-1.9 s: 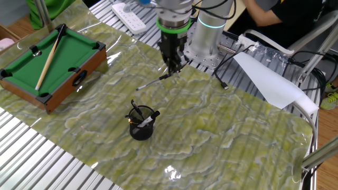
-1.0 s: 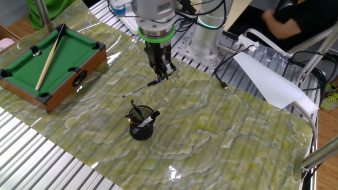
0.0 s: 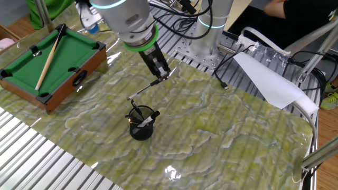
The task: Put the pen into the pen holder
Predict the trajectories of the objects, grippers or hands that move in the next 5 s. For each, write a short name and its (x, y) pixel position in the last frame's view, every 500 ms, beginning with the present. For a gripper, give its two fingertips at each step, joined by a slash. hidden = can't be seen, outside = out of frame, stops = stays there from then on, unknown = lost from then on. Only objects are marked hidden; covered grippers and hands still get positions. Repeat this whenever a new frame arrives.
black and silver pen: (148, 88) (148, 91) (153, 94) (154, 98) (155, 101) (156, 104) (156, 107) (157, 110) (154, 113) (151, 118) (152, 117)
gripper: (165, 79)/(164, 77) (167, 82)/(166, 80) (171, 85)/(170, 83) (171, 91)/(170, 88) (171, 93)/(170, 91) (172, 95)/(172, 93) (173, 97)/(172, 95) (172, 101)/(171, 99) (171, 105)/(170, 103) (166, 108)/(165, 106) (169, 107)/(168, 105)

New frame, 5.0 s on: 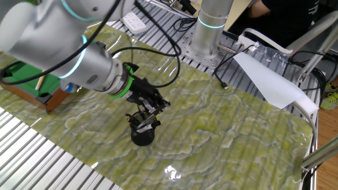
gripper: (168, 107)/(167, 105) (169, 107)/(168, 104) (168, 108)/(167, 105) (167, 108)/(166, 105) (167, 108)/(166, 106) (167, 109)/(165, 105) (167, 106)/(166, 101) (167, 96)/(166, 92) (165, 82)/(165, 82) (163, 72)/(163, 72) (162, 65)/(162, 65)

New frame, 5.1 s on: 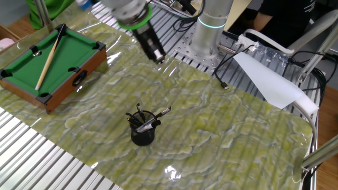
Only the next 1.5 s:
gripper: (162, 64)/(162, 64) (162, 58)/(162, 58) (160, 55)/(160, 55) (160, 55)/(160, 55)

